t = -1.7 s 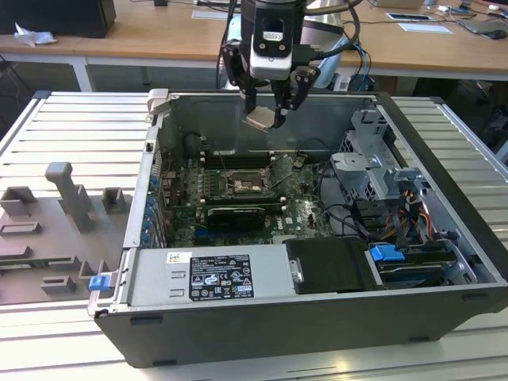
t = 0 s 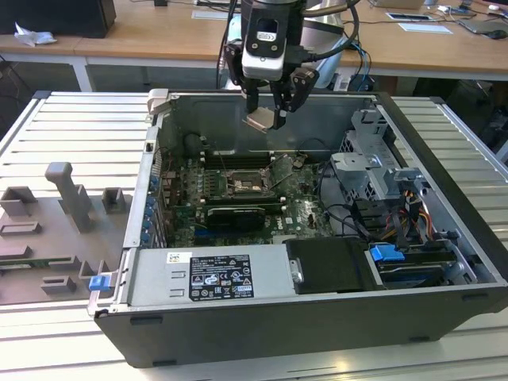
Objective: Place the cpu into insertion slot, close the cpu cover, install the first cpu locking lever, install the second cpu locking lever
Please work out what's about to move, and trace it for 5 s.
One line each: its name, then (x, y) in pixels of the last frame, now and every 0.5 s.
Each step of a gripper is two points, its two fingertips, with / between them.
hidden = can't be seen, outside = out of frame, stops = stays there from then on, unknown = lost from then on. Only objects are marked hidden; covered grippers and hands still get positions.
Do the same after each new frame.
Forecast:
silver CPU chip: (261, 120) (261, 120) (261, 121) (261, 121) (261, 122) (261, 123) (261, 124) (261, 125) (261, 127) (261, 130) (261, 132)
gripper: (278, 141)/(254, 129) (278, 141)/(255, 129) (278, 142)/(255, 129) (278, 142)/(255, 129) (278, 144)/(255, 130) (278, 144)/(255, 131) (277, 146)/(255, 133) (277, 146)/(255, 133) (277, 147)/(255, 134) (277, 150)/(256, 136) (276, 155)/(258, 140)

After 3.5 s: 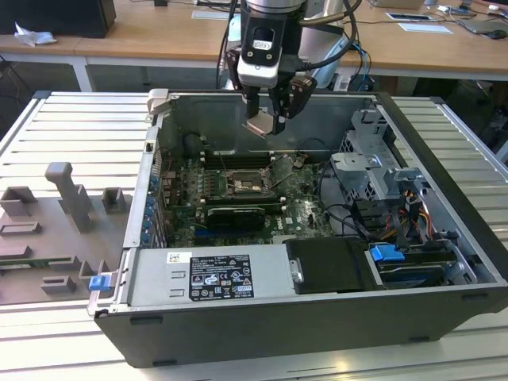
silver CPU chip: (261, 125) (261, 127) (261, 130) (261, 132) (261, 135) (261, 136) stops
gripper: (277, 146)/(255, 133) (277, 147)/(255, 134) (277, 150)/(256, 136) (276, 155)/(258, 140) (276, 158)/(258, 142) (275, 160)/(258, 144) stops

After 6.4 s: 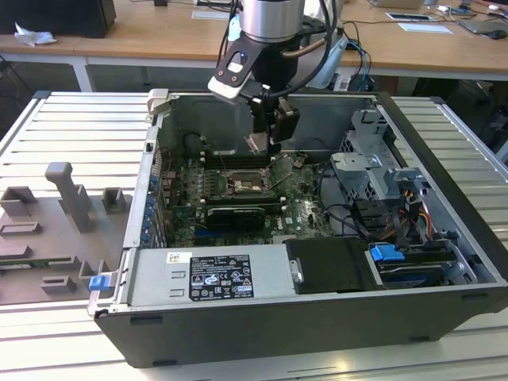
silver CPU chip: (260, 142) (260, 143) (260, 144) (260, 146) (261, 148) (261, 150) (261, 152) stops
gripper: (274, 167)/(262, 149) (273, 169)/(262, 151) (272, 170)/(262, 151) (272, 170)/(262, 152) (271, 173)/(264, 154) (270, 176)/(264, 157) stops

